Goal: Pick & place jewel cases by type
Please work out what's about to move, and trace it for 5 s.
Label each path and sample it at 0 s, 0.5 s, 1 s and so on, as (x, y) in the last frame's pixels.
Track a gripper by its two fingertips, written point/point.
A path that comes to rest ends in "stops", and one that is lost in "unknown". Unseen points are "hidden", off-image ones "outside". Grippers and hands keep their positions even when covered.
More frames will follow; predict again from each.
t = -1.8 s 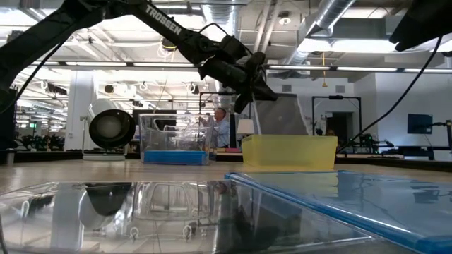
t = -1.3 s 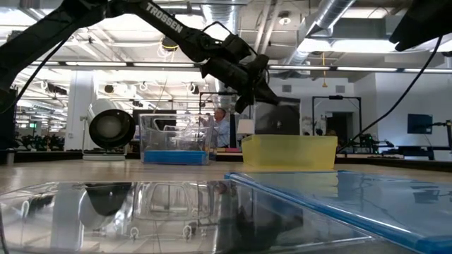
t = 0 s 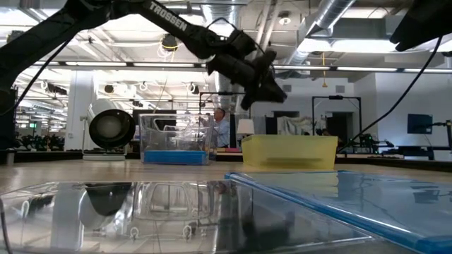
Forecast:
translucent blue disc case: (367, 200) (367, 200) (367, 200) (367, 200) (367, 200) (367, 200) (367, 200) (367, 200) (367, 200) (362, 199) (353, 197)
robot's left gripper: (282, 99)/(284, 95) (282, 54)/(283, 49) (281, 27)/(281, 19) outside outside outside outside (152, 8)/outside (135, 38)/(132, 28) (129, 52)/(127, 44) (122, 60)/(120, 53)
robot's right gripper: (394, 41)/(398, 48) (392, 28)/(394, 37) (391, 9)/(390, 21) outside/(399, 13) outside/(397, 6) outside/(397, 2) outside outside/(424, 15) outside outside outside

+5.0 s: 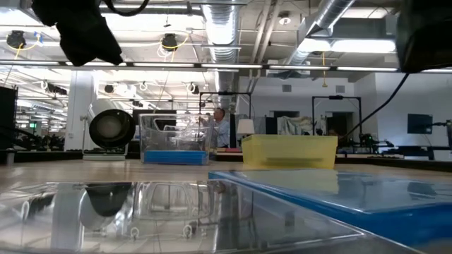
translucent blue disc case: (353, 197) (280, 181) (253, 178) (244, 177) (228, 176) (212, 174) (198, 173) (201, 173) stops
robot's left gripper: (122, 60)/(120, 53) (130, 75)/(131, 69) (137, 104)/(139, 99) (147, 126)/(151, 117) (146, 140)/(159, 119) (135, 150)/(152, 130) (133, 169)/(152, 147) (147, 172)/(166, 146) (145, 174)/(163, 148) (132, 183)/(153, 159) (130, 184)/(152, 158)
robot's right gripper: outside (379, 192)/(377, 195) (337, 185)/(341, 186) (327, 183)/(331, 183) (311, 182)/(313, 180) (295, 179)/(296, 177) (280, 174)/(282, 174) (285, 176)/(287, 176) (309, 178)/(310, 177) (313, 180)/(313, 181) (298, 192)/(299, 193)

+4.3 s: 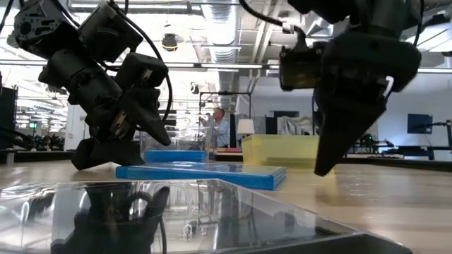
translucent blue disc case: (203, 174) (203, 174) (203, 174) (203, 174) (203, 174) (201, 174) (198, 174) (196, 174) (195, 174) (191, 174) (190, 170)
robot's left gripper: (135, 181)/(154, 157) (130, 184)/(152, 159) (136, 178)/(157, 150) (138, 176)/(158, 147) (138, 176)/(159, 146) (136, 176)/(156, 147) (142, 168)/(158, 134) (110, 184)/(129, 152) (105, 191)/(128, 162) (118, 189)/(145, 164) (126, 191)/(154, 163)
robot's right gripper: (319, 172)/(318, 174) (305, 188)/(305, 188) (292, 191)/(293, 192) (296, 194)/(297, 194) (297, 200)/(297, 199) (288, 200)/(289, 198) (293, 202)/(294, 199) (301, 205)/(302, 201) (299, 204)/(299, 200) (290, 201)/(290, 198) (287, 200)/(287, 197)

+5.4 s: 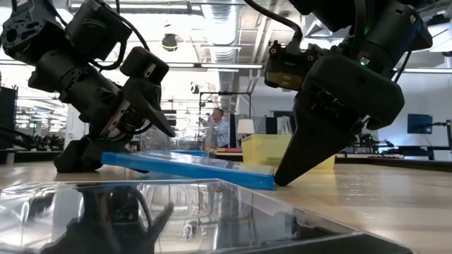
translucent blue disc case: (189, 167) (193, 159) (197, 152) (201, 144) (203, 140) (210, 114) (205, 88) (191, 66) (188, 65) (179, 91) (171, 105)
robot's left gripper: (146, 180)/(170, 148) (176, 146)/(191, 110) (179, 138)/(190, 110) (181, 131)/(188, 113) (185, 121)/(189, 110) (188, 107)/(189, 101) (183, 81)/(184, 76) (176, 51)/(177, 47) (178, 40)/(179, 38) (175, 77)/(175, 76) (167, 88)/(166, 87)
robot's right gripper: (284, 199)/(284, 196) (283, 199)/(283, 196) (285, 200)/(285, 197) (286, 201)/(286, 198) (292, 202)/(293, 199) (333, 190)/(332, 187) (354, 179)/(352, 176) (339, 162)/(338, 161) (331, 159)/(331, 158) (314, 156)/(319, 158) (299, 155)/(306, 156)

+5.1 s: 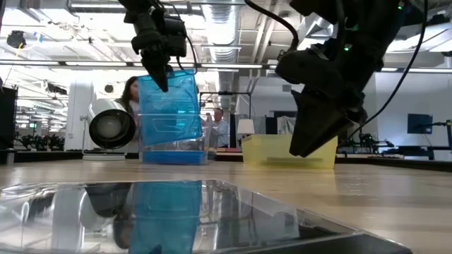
translucent blue disc case: (169, 107) (171, 110) (177, 117) (179, 122) (179, 129) (177, 140) (175, 148) stops
clear jewel case with black spine: (169, 221) (169, 221) (169, 221) (169, 221) (169, 221) (169, 221) (169, 221) (169, 221) (174, 220) (192, 219) (210, 218)
robot's left gripper: (165, 90)/(165, 89) (166, 92)/(165, 91) (173, 95)/(170, 92) (179, 95)/(175, 95) (186, 91)/(182, 94) (185, 83)/(184, 84) (184, 39)/(182, 21) (169, 31)/outside (31, 93)/outside outside (120, 184)/(118, 183)
robot's right gripper: (294, 154)/(301, 155) (288, 152)/(295, 154) (287, 151)/(294, 153) (288, 151)/(295, 153) (287, 151)/(294, 153) (288, 152)/(295, 154) (273, 135)/(276, 140) (335, 108)/(321, 119) (347, 108)/(329, 120) (369, 125)/(348, 134) (366, 136)/(348, 143)

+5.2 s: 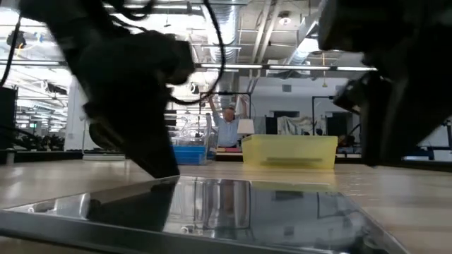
clear jewel case with black spine: (215, 217) (215, 217) (216, 217) (220, 217) (274, 202) (318, 189) (329, 185) (339, 181) (335, 181) (329, 180) (321, 179)
robot's left gripper: (163, 178)/(170, 179) (91, 128)/(60, 104) outside outside (103, 231)/(41, 232) (228, 188)/(233, 186) (234, 184)/(241, 179) (234, 182)/(248, 169) (235, 182)/(260, 161) (241, 180)/(271, 154) (238, 181)/(266, 156)
robot's right gripper: (392, 161)/(373, 164) outside (444, 200)/(417, 199) (443, 199)/(417, 199) (445, 200)/(419, 200) (446, 199)/(420, 200) outside outside/(446, 198) (434, 196)/(421, 195) (411, 190)/(399, 190) (409, 190)/(397, 191)

